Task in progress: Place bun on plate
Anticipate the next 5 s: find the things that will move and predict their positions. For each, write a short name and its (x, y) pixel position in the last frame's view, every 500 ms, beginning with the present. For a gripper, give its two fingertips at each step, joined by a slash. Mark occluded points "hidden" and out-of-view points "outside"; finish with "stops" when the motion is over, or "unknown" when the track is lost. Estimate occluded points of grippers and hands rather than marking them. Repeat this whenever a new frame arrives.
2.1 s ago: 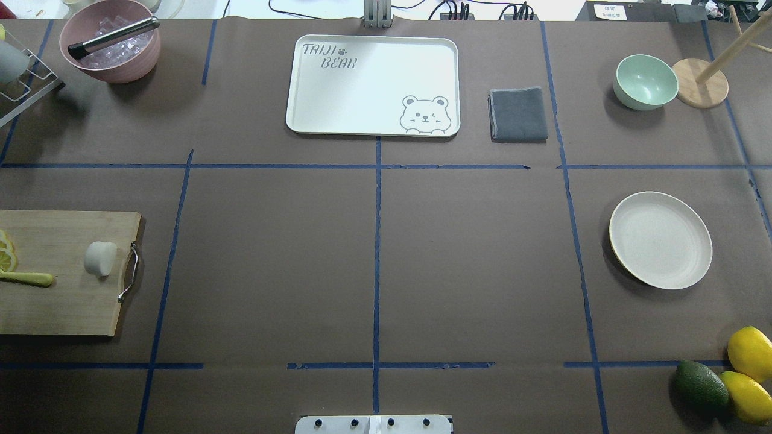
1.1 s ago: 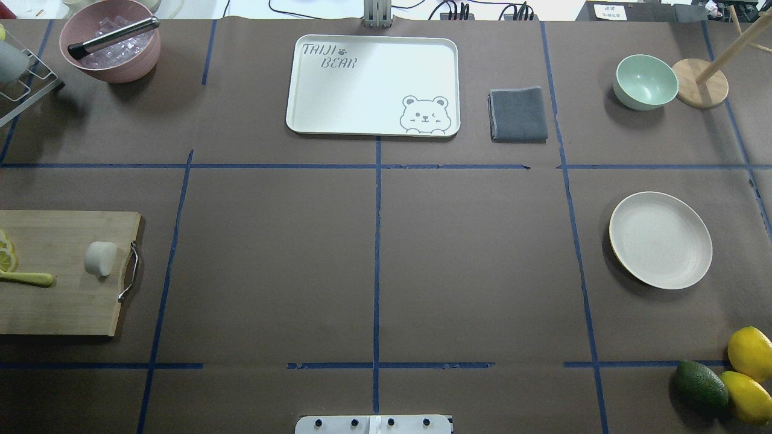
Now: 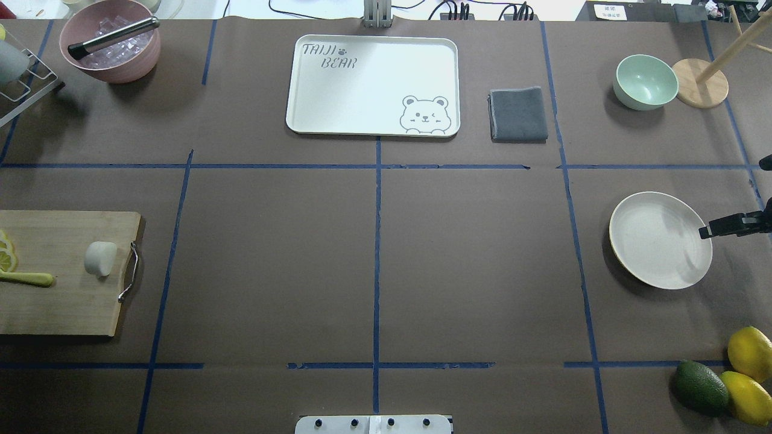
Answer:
round white plate: (660, 240) (660, 240) (653, 239) (625, 227) (549, 202) (402, 209) (362, 231) (361, 239) (367, 238) (373, 236) (374, 236)
robot's right gripper: (698, 234)/(731, 232) (681, 241)/(711, 239) (688, 242)/(694, 242) (668, 226)/(670, 225) (562, 198)/(563, 198) (443, 209)/(445, 209) (399, 243)/(401, 243) (413, 242)/(415, 242) (418, 231)/(433, 234) (454, 181)/(499, 189) (559, 140)/(606, 138)

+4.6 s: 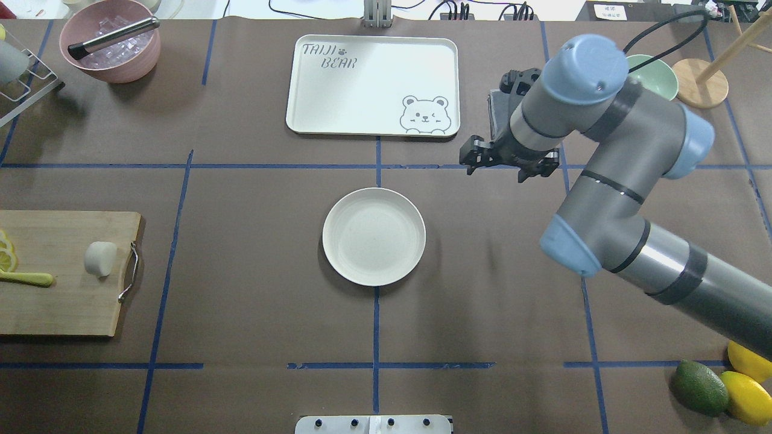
small white bun: (101, 258) (101, 258) (101, 258) (101, 258) (101, 258) (101, 258) (101, 258) (101, 259) (100, 260) (112, 255) (183, 218)
robot's left gripper: outside outside outside outside outside (28, 200)/(73, 208) (77, 235)/(120, 242) (77, 245)/(120, 252) (96, 256)/(117, 259) (112, 253)/(122, 255) (182, 218)/(192, 219)
robot's right gripper: (469, 172)/(515, 179) (581, 135)/(627, 132) (728, 143)/outside outside outside outside stops

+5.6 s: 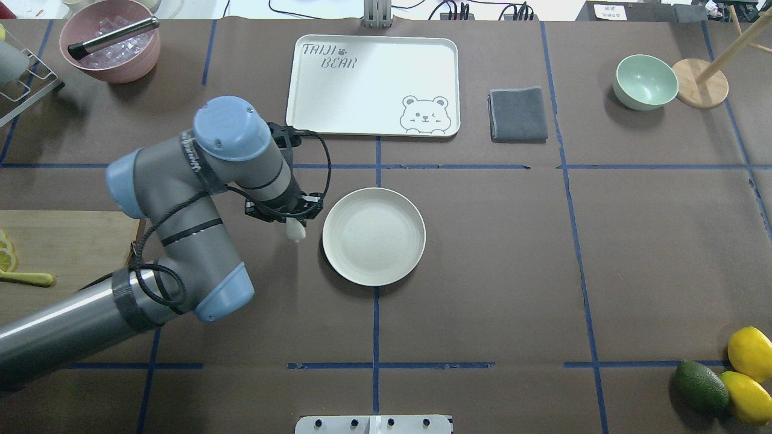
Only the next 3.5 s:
small white bun: (296, 225) (352, 237) (377, 248) stops
robot's left gripper: (293, 223)/(305, 223) (354, 239)/(365, 238) (370, 249)/(388, 247) (351, 239)/(394, 234) (268, 218)/(316, 220) (74, 183)/(120, 198) outside outside

